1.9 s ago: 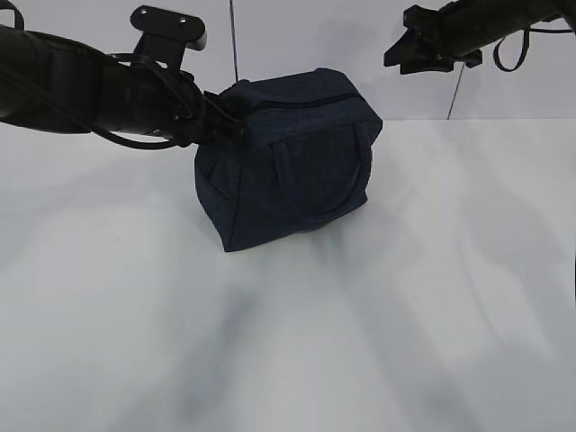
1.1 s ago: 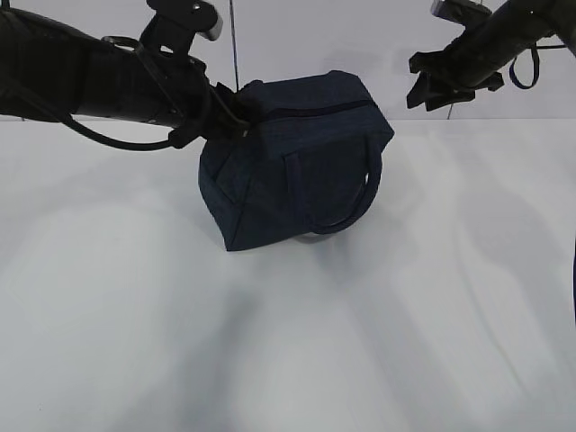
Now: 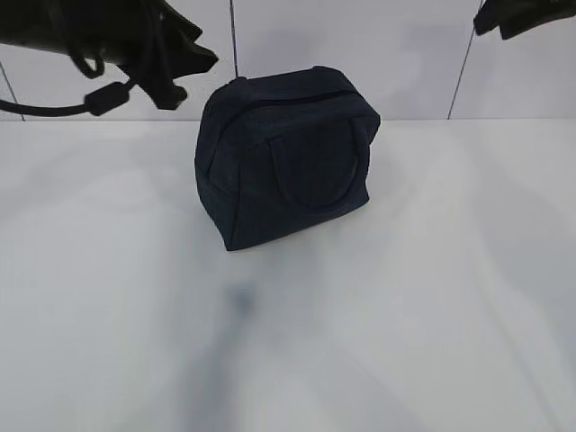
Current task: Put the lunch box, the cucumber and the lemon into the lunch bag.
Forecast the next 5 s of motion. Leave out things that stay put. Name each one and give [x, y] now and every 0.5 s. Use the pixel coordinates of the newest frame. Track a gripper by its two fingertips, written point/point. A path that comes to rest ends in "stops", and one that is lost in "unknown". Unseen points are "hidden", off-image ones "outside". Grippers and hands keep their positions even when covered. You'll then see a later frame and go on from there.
robot's left gripper: [210, 40]/[223, 62] [82, 49]/[77, 80] outside outside stops
robot's right gripper: [470, 27]/[491, 31] outside outside stops

